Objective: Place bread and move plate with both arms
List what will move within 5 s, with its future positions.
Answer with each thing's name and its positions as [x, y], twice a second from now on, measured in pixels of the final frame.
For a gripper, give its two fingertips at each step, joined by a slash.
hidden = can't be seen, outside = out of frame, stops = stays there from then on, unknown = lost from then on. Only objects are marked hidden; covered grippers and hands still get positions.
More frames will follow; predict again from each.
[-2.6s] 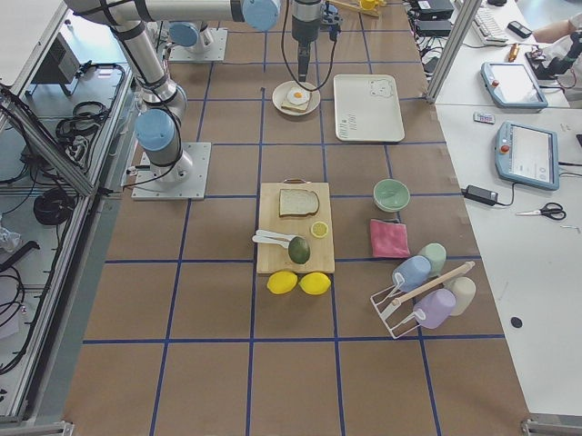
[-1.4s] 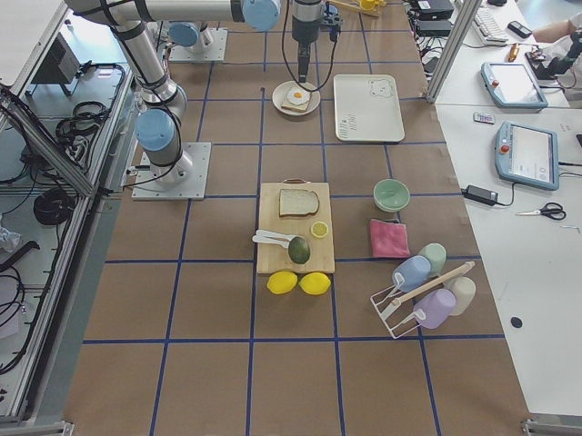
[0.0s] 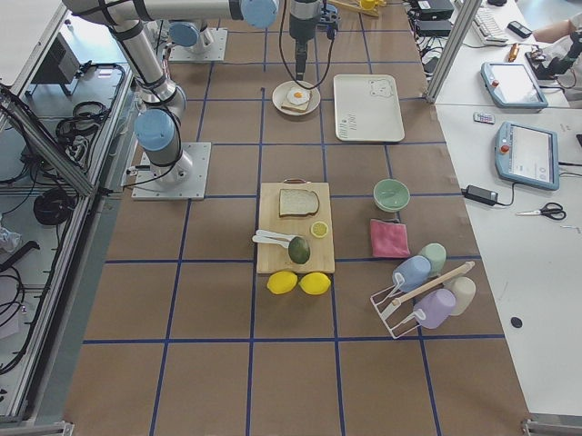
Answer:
top bread slice: [298, 203] [298, 203] [298, 203] [298, 203] [298, 203] [298, 203] [298, 203] [298, 203] [298, 203] [299, 194] [300, 177]
robot's right gripper: [300, 62]/[299, 80] [302, 67]/[301, 84] [311, 92]/[307, 109] [316, 128]/[310, 145] [308, 154]/[301, 169] [306, 173]/[301, 184] [312, 185]/[307, 195] [312, 190]/[308, 199] [311, 192]/[308, 198] [306, 193]/[306, 195] [303, 184]/[302, 185]

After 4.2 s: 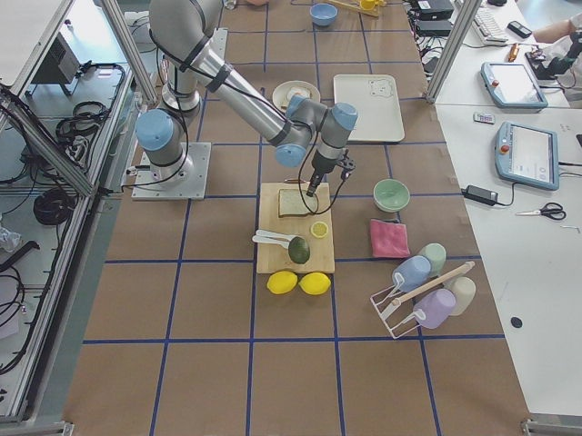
top bread slice: [298, 203] [300, 187] [301, 171] [301, 152] [296, 127] [292, 102] [290, 85] [293, 91] stops
robot's left gripper: outside outside outside outside outside outside outside outside outside outside [299, 9]/[299, 21]
robot's right gripper: [309, 194]/[308, 196] [305, 191]/[304, 192] [304, 175]/[303, 176] [312, 130]/[311, 131] [303, 83]/[303, 83] [295, 69]/[295, 69] [298, 71]/[298, 71] [302, 75]/[301, 75] [315, 71]/[307, 77] [325, 66]/[318, 79] [321, 60]/[325, 76]

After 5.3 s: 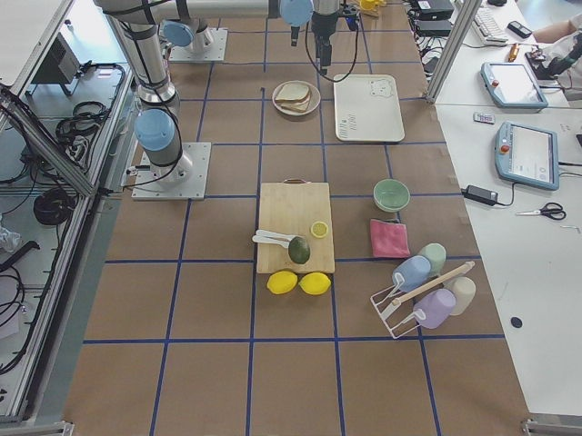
top bread slice: [292, 93] [292, 93] [292, 93] [292, 92] [292, 91] [295, 90] [299, 88] [308, 80] [324, 80] [342, 84] [360, 89]
round cream plate: [296, 98] [296, 98] [296, 98] [296, 98] [296, 97] [298, 95] [303, 93] [312, 85] [327, 85] [345, 89] [363, 93]
bottom bread slice: [296, 101] [296, 101] [296, 101] [296, 100] [296, 99] [298, 98] [302, 97] [311, 89] [326, 88] [344, 92] [363, 96]
robot's left gripper: [295, 33]/[294, 44] [301, 55]/[298, 65] [300, 67]/[297, 77] [299, 74]/[296, 82] [301, 78]/[298, 86] [301, 82]/[301, 83] [304, 77]/[304, 78] [311, 68]/[311, 68] [328, 63]/[328, 63] [347, 70]/[347, 70] [361, 78]/[361, 78]

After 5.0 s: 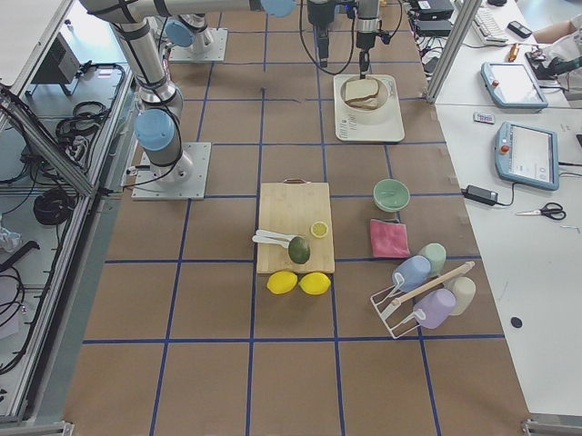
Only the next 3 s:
robot's left gripper: [361, 79]/[361, 79] [361, 83]/[361, 83] [360, 70]/[362, 76] [341, 34]/[342, 41] [311, 1]/[311, 8] outside outside
robot's right gripper: [322, 51]/[324, 68] [321, 51]/[323, 68] [317, 54]/[318, 71] [315, 55]/[316, 73] [312, 56]/[313, 74] stops

